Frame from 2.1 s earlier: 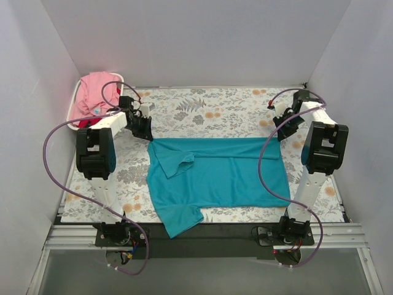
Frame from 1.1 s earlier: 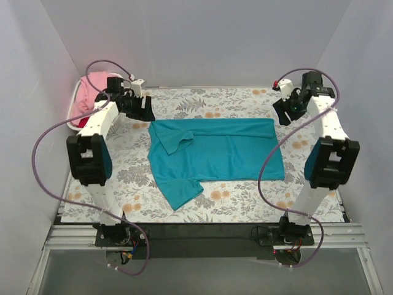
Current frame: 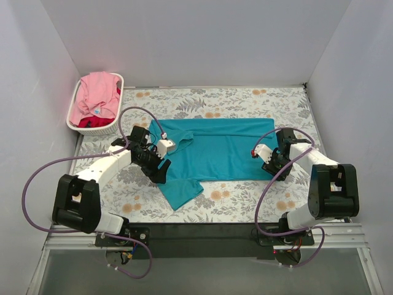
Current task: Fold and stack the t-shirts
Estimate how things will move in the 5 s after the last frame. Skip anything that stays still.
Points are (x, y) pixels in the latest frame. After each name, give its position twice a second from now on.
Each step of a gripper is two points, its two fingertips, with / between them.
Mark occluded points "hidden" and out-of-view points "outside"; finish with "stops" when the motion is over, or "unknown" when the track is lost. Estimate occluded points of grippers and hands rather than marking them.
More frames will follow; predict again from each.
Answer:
robot's left gripper: (160, 181)/(170, 181) (161, 183)/(171, 185) (161, 185)/(171, 186) (167, 201)/(175, 207) (175, 207)/(181, 213) (177, 211)/(177, 211) (176, 188)/(176, 188) (175, 156)/(175, 156) (173, 145)/(173, 145) (172, 142)/(172, 142) (169, 141)/(169, 141)
robot's right gripper: (278, 180)/(281, 173) (279, 176)/(283, 168) (278, 182)/(281, 175) (281, 177)/(281, 177) (281, 176)/(281, 176) (281, 176)/(281, 176) (285, 173)/(285, 173) (283, 151)/(283, 151) (280, 142)/(280, 142) (277, 137)/(277, 137) (275, 138)/(275, 138)

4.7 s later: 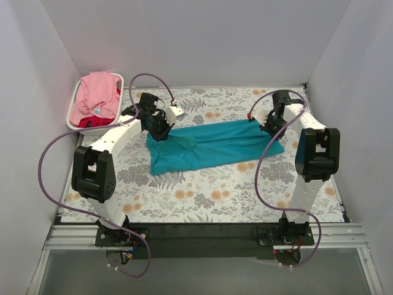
teal t-shirt: (211, 146) (211, 146) (211, 146) (211, 146) (211, 146) (215, 147) (215, 148) (214, 152) (212, 152) (216, 154) (201, 154)
robot's left gripper: (170, 142)/(170, 142) (170, 142)/(170, 142) (166, 138)/(170, 138) (164, 153)/(170, 150) (166, 175)/(170, 173) (164, 167)/(169, 165) (162, 167)/(167, 164) (154, 150)/(158, 148) (159, 124)/(164, 121) (176, 137)/(178, 135) (179, 119)/(182, 117)
robot's right gripper: (275, 138)/(275, 138) (275, 137)/(275, 137) (274, 138)/(278, 132) (269, 141)/(274, 136) (266, 153)/(270, 149) (268, 154)/(272, 150) (268, 152)/(272, 149) (260, 183)/(262, 178) (248, 163)/(250, 159) (249, 171)/(250, 170) (221, 190)/(222, 186)

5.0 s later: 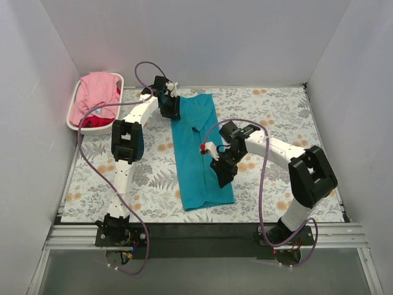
teal t-shirt: (200, 154) (200, 154) (200, 154) (202, 147) (203, 140) stops
robot's left gripper: (179, 118)/(183, 116) (181, 126)/(185, 123) (182, 130)/(186, 127) (185, 124)/(188, 121) (186, 118)/(190, 114) (173, 110)/(183, 104) (173, 167)/(183, 173) (181, 195)/(186, 202) (183, 192)/(187, 198) (184, 194)/(186, 197) (184, 196)/(184, 196)
robot's right gripper: (220, 187)/(221, 182) (214, 138)/(216, 136) (205, 127)/(207, 126) (215, 121)/(217, 121) (214, 115)/(218, 114) (217, 104)/(230, 92) (228, 175)/(230, 156) (228, 188)/(227, 178) (227, 191)/(226, 181) (226, 185)/(225, 183) (227, 187)/(227, 185)

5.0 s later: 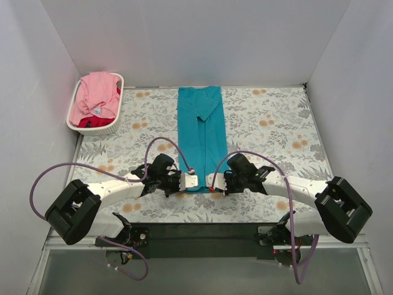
teal t-shirt: (203, 141) (203, 142) (203, 142) (203, 142) (203, 143) (203, 143) (203, 134) (203, 128) (203, 125) stops
robot's left gripper: (184, 196)/(184, 196) (184, 197)/(184, 197) (184, 197)/(184, 197) (184, 197)/(184, 197) (184, 197)/(184, 197) (186, 193)/(186, 193) (185, 160)/(185, 160) (185, 140)/(185, 140) (184, 131)/(184, 131) (174, 122)/(183, 127) (178, 130)/(183, 132)
robot's right gripper: (227, 188)/(227, 185) (226, 191)/(225, 182) (224, 193)/(222, 182) (224, 194)/(222, 184) (221, 189)/(221, 189) (228, 190)/(228, 190) (226, 160)/(226, 160) (224, 137)/(224, 137) (221, 126)/(221, 126) (223, 125)/(225, 113) (221, 121)/(223, 116)

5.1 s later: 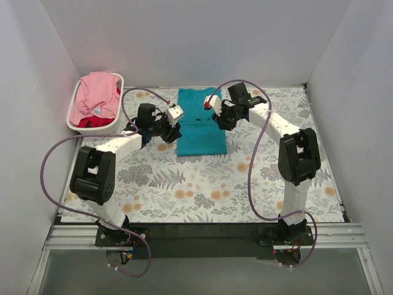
teal t-shirt: (201, 122) (201, 123) (201, 142) (200, 142) (200, 142) (200, 141) (200, 149) (200, 162) (197, 162) (196, 180) (195, 182)
robot's left gripper: (180, 135)/(185, 136) (184, 151)/(187, 152) (180, 168)/(184, 169) (175, 186)/(181, 191) (180, 182)/(185, 187) (184, 180)/(184, 180) (183, 181)/(183, 181) (179, 169)/(179, 169) (179, 157)/(179, 157) (176, 182)/(176, 182) (182, 171)/(186, 174)
robot's right gripper: (220, 128)/(221, 124) (221, 146)/(222, 143) (226, 160)/(228, 153) (228, 179)/(229, 169) (227, 179)/(227, 169) (226, 171)/(226, 171) (226, 171)/(226, 171) (224, 166)/(224, 166) (221, 158)/(221, 158) (221, 179)/(221, 177) (208, 152)/(209, 150)

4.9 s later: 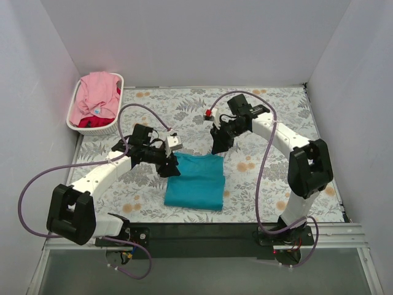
teal t-shirt: (195, 182) (195, 182) (195, 182) (195, 183) (193, 181) (195, 187) (194, 194) (194, 192) (194, 188) (195, 188) (197, 186)
robot's left gripper: (178, 172)/(183, 175) (193, 173)/(197, 176) (196, 179)/(197, 180) (195, 176)/(195, 176) (194, 168)/(194, 168) (196, 179)/(196, 179) (196, 185)/(196, 185) (198, 174)/(198, 174) (201, 166)/(201, 166) (198, 172)/(198, 172) (199, 170)/(199, 170)
robot's right gripper: (211, 154)/(212, 150) (201, 161)/(202, 160) (198, 165)/(199, 164) (199, 169)/(200, 169) (199, 170)/(200, 169) (199, 155)/(200, 153) (199, 171)/(200, 170) (200, 179)/(200, 179) (200, 180)/(200, 179) (201, 174)/(201, 174) (205, 157)/(208, 154)

